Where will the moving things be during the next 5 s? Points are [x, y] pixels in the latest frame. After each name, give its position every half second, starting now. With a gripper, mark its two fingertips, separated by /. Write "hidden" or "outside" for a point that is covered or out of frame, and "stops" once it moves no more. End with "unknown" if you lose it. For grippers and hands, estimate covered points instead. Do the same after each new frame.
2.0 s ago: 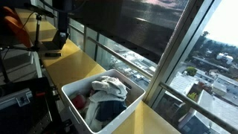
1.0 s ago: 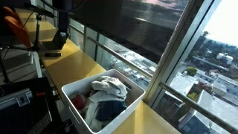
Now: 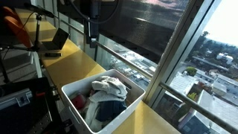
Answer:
white cloth: [109, 89] [109, 89] [107, 91] [105, 95] [103, 97] [102, 89] [105, 55] [95, 28] [80, 21] [82, 35] [76, 38]
dark blue garment: [110, 109] [110, 109] [110, 110] [108, 113] [107, 112] [107, 106] [107, 84] [99, 63] [90, 54] [89, 61] [82, 62]
bright pink cloth: hidden hidden hidden hidden hidden hidden [93, 71] [84, 58] [68, 53] [69, 66] [67, 67]
gripper: [93, 48]/[90, 44] [120, 67]/[116, 59] [115, 86]/[113, 76] [106, 107]/[106, 96] [102, 109]/[103, 102] [99, 96]/[100, 94] [106, 65]/[106, 65] [95, 31]/[95, 31] [81, 26]/[81, 26] [83, 40]/[83, 40] [78, 42]/[78, 42]

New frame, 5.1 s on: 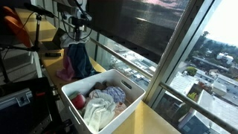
white cloth: [75, 39] [80, 43] [81, 54] [81, 66] stops
dark blue garment: [81, 63] [82, 65] [83, 69] [85, 74] stops
bright pink cloth: [66, 67] [66, 68] [65, 71] [64, 74] stops
light grey garment: [99, 111] [99, 111] [99, 111] [99, 111] [99, 111] [99, 111] [99, 112] [99, 113] [99, 112] [100, 105] [106, 85]
pale peach garment: [113, 106] [113, 106] [113, 106] [113, 106] [113, 106] [113, 106] [113, 107] [113, 107] [113, 107] [114, 100] [116, 83]
purple patterned garment: [113, 95] [113, 95] [113, 95] [113, 95] [113, 95] [113, 95] [113, 95] [113, 97] [112, 96] [110, 96] [108, 99]
gripper: [76, 43]/[76, 42] [80, 46]/[80, 46] [85, 50]/[85, 48] [91, 51]/[90, 48] [109, 68]/[108, 63] [113, 92]/[114, 84] [111, 109]/[112, 99] [109, 113]/[111, 104] [109, 108]/[110, 104] [109, 98]/[109, 97] [113, 73]/[113, 72]

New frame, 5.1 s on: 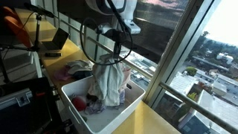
light grey garment: [108, 80] [105, 44] [93, 17] [81, 12] [81, 26] [80, 41] [78, 58] [77, 68] [77, 74] [75, 78] [75, 79]
pale peach garment: [117, 78] [119, 43] [106, 16] [91, 11] [91, 27] [91, 43] [89, 56] [87, 63] [86, 64] [82, 64] [82, 64]
purple patterned garment: [107, 100] [110, 75] [98, 48] [82, 37] [84, 49] [85, 60] [85, 66] hidden [69, 61] stops
gripper: [115, 64]/[115, 63] [114, 26]/[114, 25] outside outside [85, 13]/[85, 13] [86, 28]/[86, 28] [83, 46]/[82, 46] [78, 63]/[77, 63] [79, 66]/[78, 65] [86, 55]/[84, 53] [104, 52]/[103, 48]

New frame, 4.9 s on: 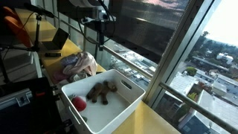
brown plush animal: [102, 91] [102, 91] [102, 91] [102, 91] [102, 91] [101, 91] [100, 90] [99, 90] [106, 84] [107, 64] [96, 50]
gripper: [101, 51]/[100, 48] [117, 61]/[117, 56] [117, 75]/[119, 68] [114, 89]/[116, 81] [111, 89]/[114, 82] [111, 92]/[114, 85] [104, 90]/[107, 85] [105, 91]/[106, 89] [108, 84]/[109, 84] [113, 55]/[113, 55] [100, 38]/[100, 38]

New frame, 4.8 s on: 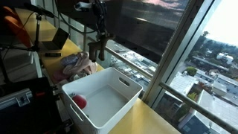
brown plush animal: [100, 46] [91, 58] hidden hidden hidden hidden hidden hidden hidden hidden hidden
red plush radish: [78, 101] [78, 101] [78, 101] [78, 101] [78, 101] [78, 101] [78, 101] [79, 101] [80, 103] [81, 105] [81, 105]
gripper: [105, 39]/[105, 39] [93, 47]/[93, 47] [86, 58]/[86, 57] [83, 58]/[85, 56] [97, 68]/[100, 64] [99, 84]/[101, 77] [92, 99]/[90, 88] [86, 107]/[79, 96] [93, 110]/[83, 102] [93, 118]/[82, 110] [92, 122]/[85, 117]

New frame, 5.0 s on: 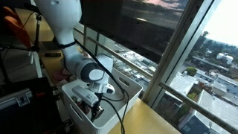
red plush radish: [81, 105] [81, 105] [79, 101] [76, 99] [76, 99] [76, 99] [76, 100] [76, 101] [76, 102] [78, 103] [80, 103]
small green toy: [88, 119] hidden [85, 116] [82, 115] [81, 115] [81, 115] [81, 115] [81, 115] [80, 116] [86, 118] [89, 116]
gripper: [92, 122]/[85, 117] [87, 116]/[87, 116] [81, 105]/[81, 105] [78, 95]/[78, 95] [87, 81]/[87, 81] [92, 85]/[89, 83] [82, 111]/[76, 102] [76, 119]/[71, 109] [76, 119]/[73, 110] [80, 115]/[79, 113] [85, 112]/[85, 112]

